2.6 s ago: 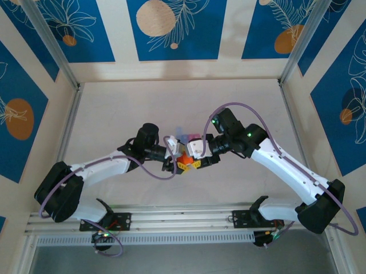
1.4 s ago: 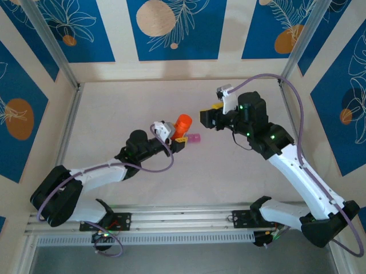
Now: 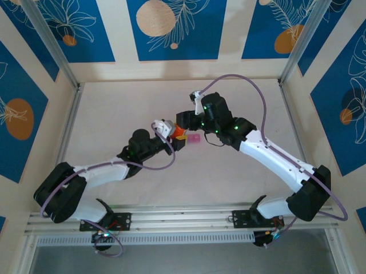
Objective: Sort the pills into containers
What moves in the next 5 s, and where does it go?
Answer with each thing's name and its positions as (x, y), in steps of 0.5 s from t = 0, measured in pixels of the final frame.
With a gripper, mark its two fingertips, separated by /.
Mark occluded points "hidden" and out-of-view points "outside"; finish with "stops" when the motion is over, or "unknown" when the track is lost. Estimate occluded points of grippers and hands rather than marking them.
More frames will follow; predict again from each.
orange pill bottle: (179, 132) (182, 138) (184, 144) (185, 145) (182, 137) (174, 125) (174, 125) (173, 125) (175, 129) (179, 137) (182, 142)
orange bottle cap: (183, 121) (186, 129) (189, 135) (190, 136) (187, 130) (178, 116) (177, 115) (176, 114) (179, 119) (183, 128) (186, 134)
robot's left gripper: (179, 127)/(187, 135) (184, 133)/(189, 142) (190, 143)/(190, 155) (191, 144)/(190, 156) (186, 134)/(189, 146) (174, 122)/(182, 130) (173, 122)/(181, 130) (173, 122)/(181, 129) (174, 124)/(182, 133) (184, 137)/(187, 148) (188, 141)/(188, 153)
robot's right gripper: (178, 117)/(187, 115) (179, 126)/(185, 120) (186, 144)/(183, 133) (190, 145)/(185, 128) (188, 132)/(190, 115) (182, 113)/(195, 108) (172, 112)/(186, 108) (170, 114)/(183, 111) (173, 117)/(180, 114) (183, 135)/(183, 126) (186, 142)/(183, 125)

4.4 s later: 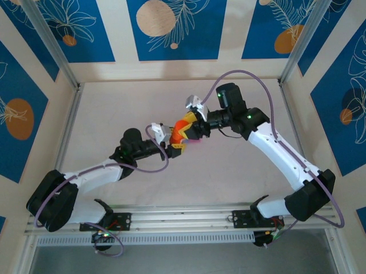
orange pill bottle: (178, 135) (181, 142) (181, 139) (177, 130) (176, 127) (174, 126) (174, 129) (178, 137) (181, 145) (182, 145) (180, 136)
orange bottle cap: (182, 126) (186, 134) (185, 130) (181, 120) (179, 117) (178, 117) (179, 120) (183, 128) (187, 136) (188, 137) (185, 127)
robot's left gripper: (182, 134)/(186, 144) (187, 141)/(188, 153) (187, 138)/(188, 149) (180, 127)/(185, 137) (176, 125)/(183, 134) (174, 123)/(182, 132) (174, 125)/(181, 134) (183, 138)/(186, 149) (188, 145)/(187, 157) (188, 145)/(187, 157) (182, 132)/(186, 142)
robot's right gripper: (180, 131)/(182, 123) (186, 142)/(183, 126) (188, 138)/(189, 119) (175, 112)/(188, 106) (173, 114)/(188, 109) (170, 116)/(184, 112) (171, 118)/(180, 115) (180, 137)/(182, 127) (188, 145)/(184, 133) (189, 146)/(185, 128) (181, 127)/(188, 113)

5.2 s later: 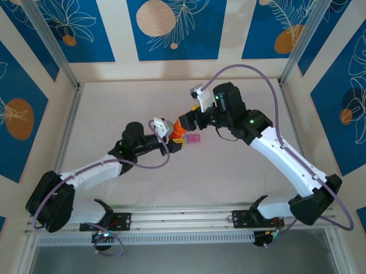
orange pill bottle: (178, 132) (177, 130) (176, 130) (177, 136) (181, 142) (180, 141) (176, 133) (171, 135) (169, 140) (169, 142) (171, 143)
orange bottle cap: (183, 123) (182, 120) (180, 120) (183, 126) (189, 131) (193, 126) (201, 124) (205, 128) (204, 131) stops
robot's left gripper: (180, 129)/(185, 139) (178, 127)/(184, 137) (177, 126)/(183, 136) (179, 133)/(184, 143) (186, 140)/(186, 152) (185, 139)/(186, 150) (174, 130)/(181, 139) (165, 138)/(173, 145) (163, 143)/(171, 150) stops
robot's right gripper: (179, 118)/(191, 110) (177, 116)/(190, 111) (174, 118)/(186, 114) (178, 128)/(184, 121) (185, 137)/(184, 127) (186, 129)/(186, 119) (195, 125)/(200, 117) (198, 130)/(205, 125) (198, 131)/(205, 126) stops

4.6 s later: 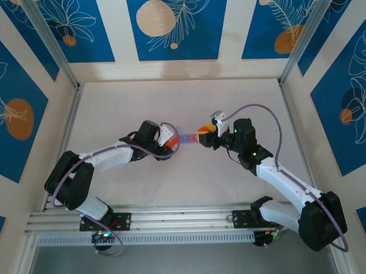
robot's left gripper: (164, 144)/(171, 151) (163, 145)/(170, 152) (164, 145)/(170, 152) (163, 144)/(170, 151) (163, 142)/(169, 149) (162, 140)/(168, 148) (163, 140)/(168, 148) (163, 140)/(168, 148) (163, 139)/(168, 148) (163, 138)/(167, 148) (162, 137)/(166, 146)

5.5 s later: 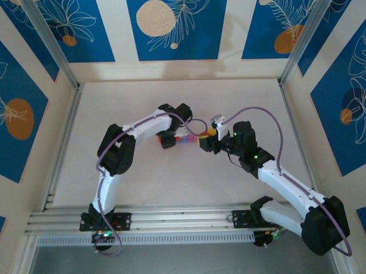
orange pill bottle: (169, 138) (169, 138) (169, 138) (169, 138) (170, 139) (167, 137) (158, 134) (134, 118) (155, 126) (162, 130) (166, 135)
robot's left gripper: (162, 135)/(166, 145) (162, 134)/(165, 144) (162, 133)/(164, 144) (162, 134)/(165, 144) (161, 139)/(166, 148) (161, 134)/(168, 142) (159, 131)/(167, 140) (136, 115)/(147, 122) (149, 129)/(158, 136) (155, 129)/(160, 139) (160, 132)/(163, 142)

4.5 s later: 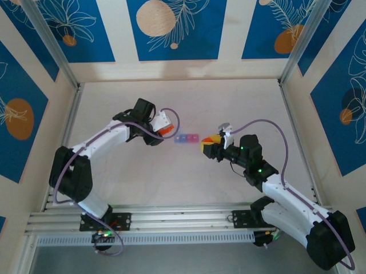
orange pill bottle: (162, 130) (166, 135) (166, 136) (167, 137) (168, 138) (168, 137) (168, 136) (168, 135) (167, 135) (166, 135) (169, 132)
orange bottle cap: (208, 143) (209, 141) (209, 141) (209, 141) (209, 141) (209, 141) (209, 141) (209, 141) (210, 141) (210, 140) (205, 135)
robot's left gripper: (154, 129)/(160, 139) (160, 132)/(163, 142) (162, 132)/(164, 142) (162, 133)/(163, 143) (162, 134)/(163, 145) (163, 132)/(162, 142) (163, 129)/(162, 139) (163, 128)/(161, 138) (164, 128)/(162, 138) (161, 129)/(163, 140) (166, 128)/(173, 138)

